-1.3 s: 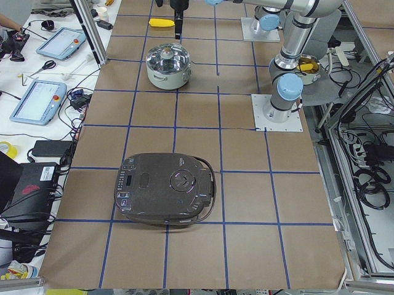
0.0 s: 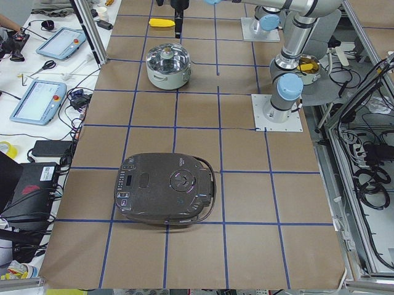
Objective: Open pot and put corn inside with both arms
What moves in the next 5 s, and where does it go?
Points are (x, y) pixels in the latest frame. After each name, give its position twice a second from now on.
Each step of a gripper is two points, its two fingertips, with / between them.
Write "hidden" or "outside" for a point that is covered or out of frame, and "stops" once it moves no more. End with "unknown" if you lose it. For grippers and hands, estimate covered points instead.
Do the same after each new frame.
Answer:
glass pot lid: (167, 58) (167, 58) (167, 58) (167, 58) (167, 58) (167, 58) (167, 58) (167, 58) (167, 58) (167, 58) (166, 66)
right gripper: (178, 38)/(178, 33) (178, 38)/(178, 33) (177, 39)/(177, 34) (170, 43)/(171, 37) (167, 48)/(168, 42) (166, 54)/(166, 48) (166, 59)/(166, 53) (166, 58)/(166, 53) (166, 57)/(166, 52) (166, 57)/(166, 53) (164, 65)/(164, 61)

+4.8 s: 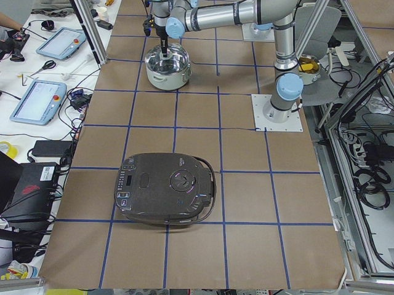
glass pot lid: (167, 58) (166, 75) (165, 92) (164, 109) (168, 121) (169, 126) (170, 128) stops
yellow corn cob: hidden hidden hidden (155, 20) (161, 38) (164, 49) (166, 58) (167, 66) stops
left gripper: (159, 25)/(159, 22) (157, 24)/(157, 20) (154, 23)/(155, 19) (153, 24)/(153, 20) (158, 42)/(159, 38) (161, 48)/(162, 44) (163, 48)/(163, 43) (165, 47)/(165, 41) (168, 22)/(169, 18) (171, 5)/(171, 2) outside
right gripper: (165, 57)/(165, 53) (163, 75)/(164, 70) (162, 92)/(162, 87) (160, 109)/(161, 104) (164, 120)/(165, 115) (166, 125)/(167, 120) (167, 127)/(167, 121) (167, 128)/(168, 122) (165, 120)/(166, 114) (165, 105)/(166, 99) (170, 74)/(171, 69)

